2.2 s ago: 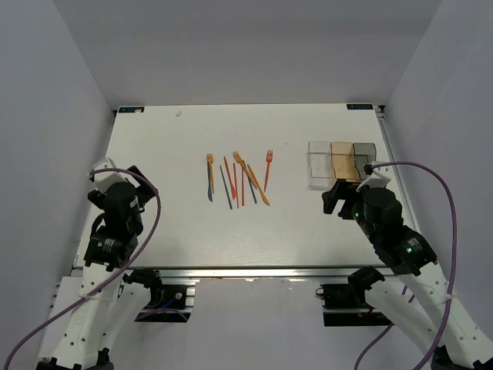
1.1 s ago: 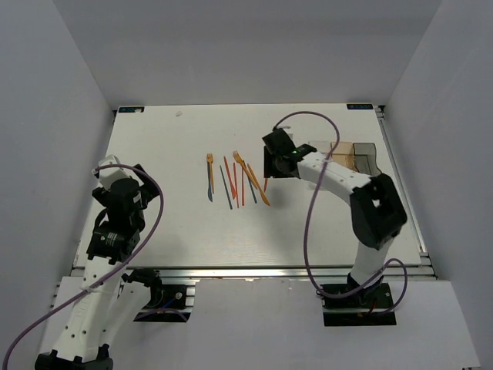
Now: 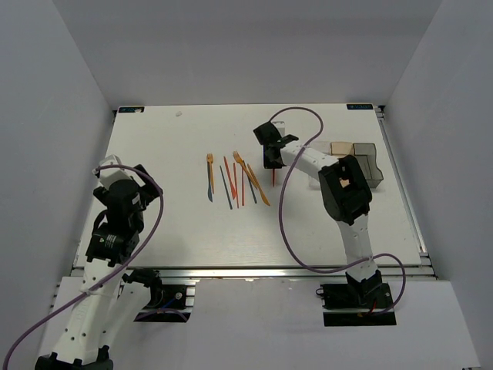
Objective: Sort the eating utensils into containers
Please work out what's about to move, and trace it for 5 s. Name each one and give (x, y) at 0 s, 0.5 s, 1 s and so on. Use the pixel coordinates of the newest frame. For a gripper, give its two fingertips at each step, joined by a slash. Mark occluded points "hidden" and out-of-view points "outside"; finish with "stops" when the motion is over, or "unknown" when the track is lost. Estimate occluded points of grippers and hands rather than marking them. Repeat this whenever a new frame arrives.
red-orange plastic fork: (273, 164) (314, 144) (316, 150) (315, 155) stops
yellow-orange plastic fork: (245, 168) (245, 168) (245, 168) (245, 168) (245, 168) (245, 168) (245, 168) (245, 168) (246, 168) (249, 165) (254, 159)
robot's right gripper: (274, 166)/(274, 166) (315, 139)/(315, 139) (317, 149)/(317, 149) (316, 156)/(316, 156) (305, 155)/(317, 155) (251, 167)/(256, 165) (240, 167)/(245, 164) (240, 164)/(243, 163) (241, 166)/(245, 164) (243, 165)/(244, 165) (249, 155)/(250, 155)

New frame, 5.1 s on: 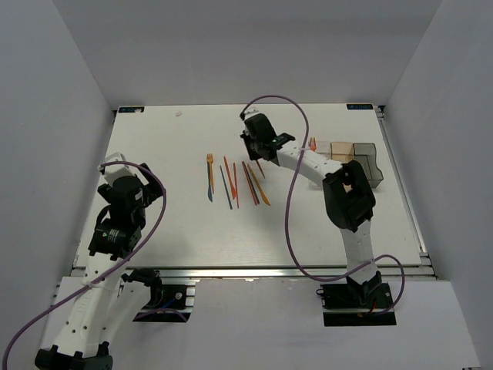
yellow-orange plastic fork: (255, 158) (326, 144) (321, 151) (323, 156) stops
robot's left gripper: (129, 191)/(154, 179) (129, 191)/(155, 179) (131, 191)/(157, 179) (131, 191)/(157, 179) (131, 191)/(157, 179) (136, 189)/(161, 177) (189, 166)/(203, 162) (202, 166)/(212, 164) (208, 168)/(213, 167) (205, 168)/(216, 166) (207, 159)/(215, 158)
robot's right gripper: (253, 152)/(254, 152) (325, 144)/(325, 144) (321, 148)/(321, 148) (314, 151)/(324, 151) (287, 146)/(295, 145) (249, 181)/(254, 180) (278, 173)/(285, 173) (280, 189)/(287, 187) stops

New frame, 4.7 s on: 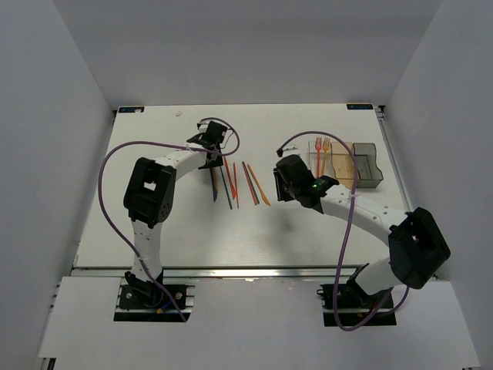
yellow-orange plastic fork: (214, 171) (214, 171) (214, 171) (215, 171) (216, 171) (221, 167) (227, 161) (234, 156) (244, 157) (305, 143) (316, 151)
robot's left gripper: (204, 165)/(214, 164) (209, 157)/(215, 156) (210, 161)/(215, 160) (211, 164)/(215, 163) (212, 165)/(215, 164) (213, 164)/(213, 164) (227, 153)/(227, 153) (235, 153)/(235, 153) (235, 154)/(235, 154) (185, 156)/(210, 148) (174, 182)/(201, 178)
robot's right gripper: (278, 192)/(285, 190) (278, 191)/(285, 190) (277, 193)/(284, 191) (277, 193)/(284, 191) (277, 193)/(284, 191) (272, 196)/(283, 193) (253, 184)/(263, 180) (232, 183)/(241, 181) (233, 171)/(233, 171) (313, 149)/(313, 149) (321, 155)/(322, 155)

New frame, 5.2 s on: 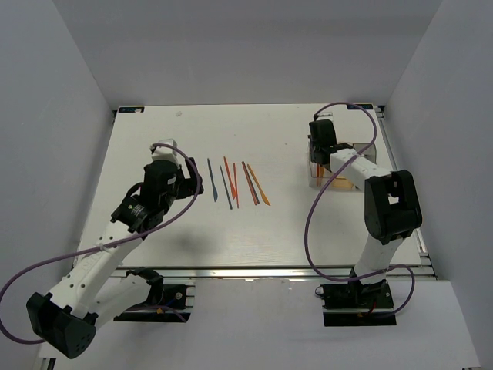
yellow-orange plastic knife: (260, 186) (260, 186) (260, 186) (260, 186) (260, 186) (261, 185) (277, 168) (313, 145) (336, 147) (335, 157) (334, 157)
red-orange chopstick: (250, 183) (250, 183) (250, 183) (250, 183) (250, 183) (242, 185) (238, 187) stops
robot's left gripper: (174, 181)/(200, 178) (173, 181)/(200, 178) (156, 183)/(183, 175) (139, 190)/(166, 180) (144, 191)/(171, 183) (146, 192)/(173, 184) (147, 191)/(174, 184) (148, 191)/(175, 183) (151, 190)/(179, 184) stops
robot's right gripper: (321, 156)/(321, 156) (318, 159)/(323, 158) (282, 152)/(304, 149) (253, 166)/(263, 162) (249, 172)/(256, 169) (253, 174)/(255, 173) (263, 170)/(263, 170) (324, 118)/(324, 118) (338, 129)/(338, 129) (335, 134)/(343, 134) (324, 127)/(338, 128)

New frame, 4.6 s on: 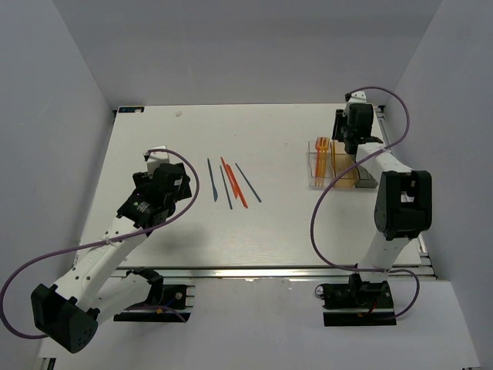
blue plastic knife: (213, 180) (213, 180) (213, 180) (213, 180) (213, 180) (221, 190) (232, 200) (245, 200) (284, 185) (290, 179) (293, 175)
robot's left gripper: (153, 191)/(180, 184) (152, 191)/(179, 184) (174, 181)/(196, 174) (202, 164)/(213, 161) (209, 170)/(211, 169) (205, 181)/(205, 181) (234, 183)/(234, 183) (244, 182)/(244, 182) (246, 182)/(246, 182) (218, 181)/(241, 179) (252, 172)/(275, 173)
robot's right gripper: (336, 130)/(345, 130) (296, 137)/(312, 135) (251, 168)/(259, 166) (278, 170)/(289, 169) (279, 175)/(290, 173) (261, 186)/(277, 181) (247, 180)/(258, 180) (241, 171)/(250, 172) (244, 174)/(244, 174) (285, 161)/(296, 162) (315, 158)/(336, 163)

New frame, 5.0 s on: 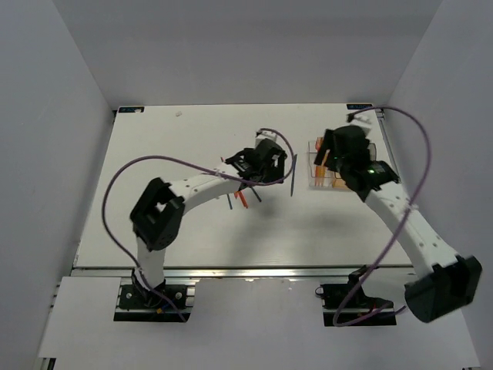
blue plastic knife: (293, 175) (293, 175) (293, 175) (295, 176) (276, 198) (271, 195) (274, 191) (277, 187) (284, 182) (302, 171) (307, 164)
robot's left gripper: (256, 172)/(278, 174) (277, 181)/(293, 185) (282, 180)/(296, 183) (291, 181)/(294, 182) (274, 204)/(275, 204) (264, 203)/(264, 203) (267, 202)/(267, 202) (270, 201)/(271, 201) (244, 185)/(269, 191) (243, 174)/(261, 166) (269, 163)/(272, 151)
robot's right gripper: (321, 155)/(343, 160) (350, 161)/(374, 170) (346, 166)/(370, 173) (347, 165)/(371, 173) (332, 166)/(356, 171) (291, 179)/(312, 182) (272, 181)/(288, 190) (273, 184)/(275, 185) (281, 179)/(281, 179) (308, 164)/(308, 164) (312, 156)/(312, 156)

